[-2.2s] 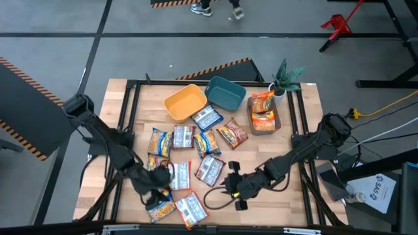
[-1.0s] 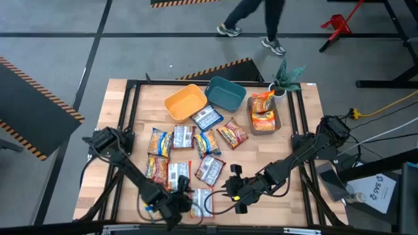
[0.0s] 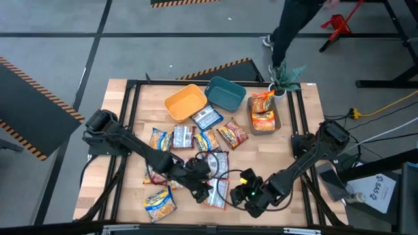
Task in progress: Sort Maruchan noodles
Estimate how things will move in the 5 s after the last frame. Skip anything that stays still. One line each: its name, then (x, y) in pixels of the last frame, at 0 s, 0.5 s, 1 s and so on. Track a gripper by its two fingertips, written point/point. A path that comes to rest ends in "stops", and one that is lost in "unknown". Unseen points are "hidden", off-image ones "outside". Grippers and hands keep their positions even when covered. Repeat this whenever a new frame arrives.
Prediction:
orange noodle packet, label side up: (216, 193) (216, 192) (216, 191) (214, 190) (212, 190) (215, 188) (234, 176) (240, 173) (242, 174) (243, 168) (244, 160)
robot's left gripper: (209, 180)/(213, 188) (209, 185)/(212, 189) (206, 186)/(211, 190) (210, 186)/(214, 189) (213, 187)/(217, 190) (220, 188)/(222, 189) (219, 151)/(216, 153) (211, 152)/(211, 155) (220, 149)/(222, 152) (228, 145)/(229, 148) (228, 144)/(229, 147)
robot's right gripper: (231, 190)/(236, 187) (225, 194)/(234, 192) (221, 195)/(230, 193) (217, 191)/(225, 189) (220, 190)/(221, 190) (224, 185)/(224, 185) (237, 162)/(237, 162) (251, 170)/(255, 169) (245, 185)/(253, 174) (247, 189)/(252, 177) (249, 172)/(256, 161)

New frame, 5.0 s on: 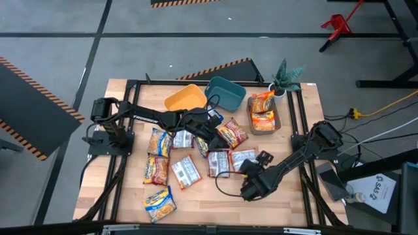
orange noodle packet, label side up: (244, 160) (245, 160) (245, 160) (245, 161) (246, 161) (245, 161) (244, 160) (241, 160) (237, 160) (235, 155) (246, 139)
dark red noodle packet, label side up: (219, 164) (219, 164) (219, 164) (219, 164) (219, 164) (219, 164) (219, 164) (217, 164) (213, 164) (208, 166) (208, 166)
robot's left gripper: (228, 144)/(229, 147) (228, 146)/(230, 150) (237, 152)/(239, 157) (232, 157)/(233, 160) (233, 159)/(233, 162) (232, 160)/(234, 164) (232, 159)/(234, 163) (232, 159)/(234, 164) (231, 161)/(233, 165) (234, 152)/(235, 155) (234, 132)/(234, 135)
robot's right gripper: (249, 172)/(256, 161) (253, 180)/(266, 179) (255, 172)/(267, 172) (260, 157)/(270, 155) (256, 161)/(264, 163) (256, 159)/(264, 160) (249, 159)/(257, 161) (242, 158)/(249, 159) (245, 160)/(245, 160) (243, 154)/(243, 154) (261, 127)/(261, 127)

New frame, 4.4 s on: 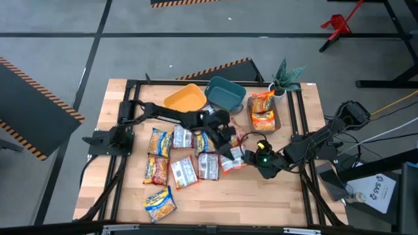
orange noodle packet, label side up: (233, 159) (244, 142) (254, 126) (263, 113) (263, 113) (263, 114) (263, 116) stops
robot's left gripper: (233, 157)/(234, 161) (234, 133)/(234, 136) (232, 132)/(232, 136) (232, 130)/(233, 134) (232, 129)/(233, 134) (233, 128)/(234, 132) (233, 128)/(234, 133) (233, 128)/(234, 133) (232, 128)/(233, 132) (227, 135)/(227, 136) (198, 135)/(196, 138)
robot's right gripper: (241, 157)/(241, 157) (256, 133)/(256, 134) (272, 114)/(272, 114) (270, 108)/(270, 108) (268, 107)/(268, 107) (266, 108)/(266, 108) (264, 111)/(264, 111) (268, 115)/(274, 115) (267, 109)/(272, 109) (267, 117)/(271, 116) (252, 116)/(255, 115)

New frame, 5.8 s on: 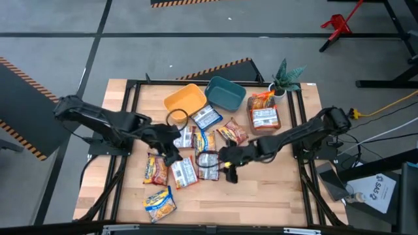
robot's left gripper: (179, 153)/(182, 159) (176, 161)/(179, 165) (176, 163)/(178, 167) (177, 162)/(180, 166) (178, 161)/(181, 165) (177, 161)/(181, 165) (177, 161)/(181, 165) (178, 160)/(182, 164) (179, 160)/(183, 165) (181, 161)/(185, 165) (189, 158)/(190, 161)
robot's right gripper: (217, 170)/(218, 159) (205, 179)/(210, 176) (197, 186)/(203, 183) (195, 186)/(202, 184) (191, 180)/(198, 179) (189, 177)/(196, 176) (186, 177)/(193, 177) (186, 182)/(194, 182) (182, 170)/(189, 172) (185, 175)/(185, 175) (192, 175)/(192, 175)

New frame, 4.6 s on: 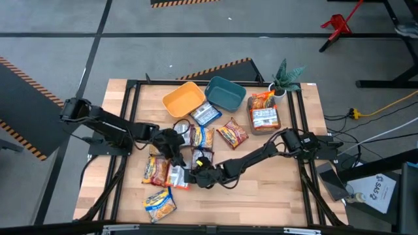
orange noodle packet, label side up: (179, 175) (189, 168) (230, 126) (259, 109) (263, 105) (265, 105) (265, 109) (266, 111) (265, 112) stops
robot's left gripper: (183, 162)/(187, 166) (191, 154)/(192, 157) (195, 138)/(194, 140) (195, 136)/(195, 139) (196, 133)/(196, 135) stops
robot's right gripper: (185, 177)/(185, 177) (196, 171)/(196, 171) (235, 132)/(235, 132) (265, 119)/(265, 119) (268, 107)/(268, 107) (269, 111)/(269, 111) (266, 114)/(266, 114) (267, 116)/(268, 117) (263, 115)/(270, 119) (276, 113)/(281, 114) (271, 119)/(274, 120)

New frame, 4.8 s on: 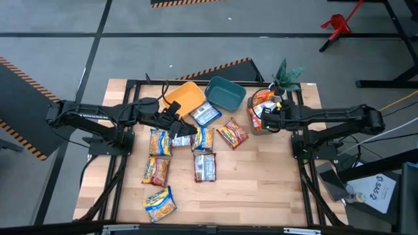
dark red and yellow noodle packet: (233, 133) (233, 133) (233, 133) (233, 133) (233, 133) (233, 137) (234, 146) (233, 151) (232, 156) stops
robot's left gripper: (197, 130)/(197, 132) (197, 130)/(197, 132) (193, 144)/(194, 148) (204, 139)/(206, 142) (212, 133)/(215, 135) (213, 129)/(216, 131) (212, 135)/(215, 137) (210, 157)/(214, 161) (217, 150)/(219, 151) stops
robot's right gripper: (275, 114)/(278, 115) (269, 117)/(272, 118) (248, 134)/(250, 133) (238, 156)/(241, 146) (236, 150)/(241, 139) (231, 140)/(238, 132) (227, 161)/(234, 154) (239, 159)/(248, 157) stops

